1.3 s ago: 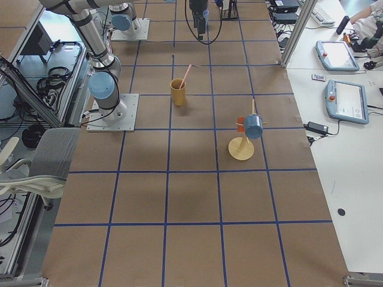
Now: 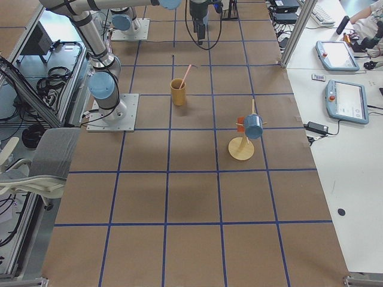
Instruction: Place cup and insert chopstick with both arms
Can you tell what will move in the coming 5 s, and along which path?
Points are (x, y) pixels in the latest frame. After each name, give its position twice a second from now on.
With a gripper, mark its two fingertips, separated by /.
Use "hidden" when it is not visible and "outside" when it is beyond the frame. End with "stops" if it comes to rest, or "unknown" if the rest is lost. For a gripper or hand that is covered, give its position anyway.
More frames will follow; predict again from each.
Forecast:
light blue cup: (202, 18) (202, 18) (202, 18) (202, 18) (205, 20) (214, 25) (219, 35) (222, 47) (226, 58) stops
pink chopstick: (183, 82) (183, 82) (183, 82) (183, 82) (183, 82) (183, 81) (185, 74) (189, 65) (193, 56) (209, 44) (218, 37)
left gripper: (200, 45)/(199, 42) (198, 56)/(197, 52) (196, 65)/(195, 61) (192, 71)/(191, 67) (190, 75)/(189, 71) (191, 74)/(190, 71) (193, 65)/(193, 63) (197, 52)/(196, 50) (202, 40)/(201, 38) (217, 29)/(216, 27) (225, 22)/(224, 20)
right gripper: outside outside outside outside (205, 17)/(205, 14) (214, 23)/(214, 20) (219, 32)/(219, 29) (223, 45)/(222, 41) (226, 56)/(226, 51) outside outside

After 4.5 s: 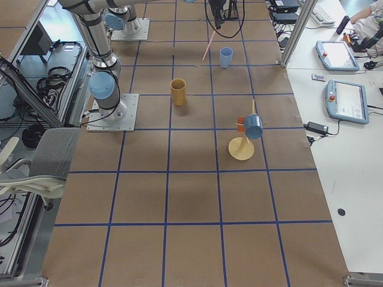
pink chopstick: (209, 44) (219, 37) (226, 34) (228, 41) (227, 45) (227, 49) (230, 49) stops
left gripper: (218, 29)/(217, 27) (226, 22)/(224, 20) (232, 20)/(230, 18) (234, 28)/(233, 26) (233, 33)/(231, 31) (231, 38)/(230, 36) (233, 38)/(232, 35) (221, 41)/(220, 36) (207, 44)/(205, 40) stops

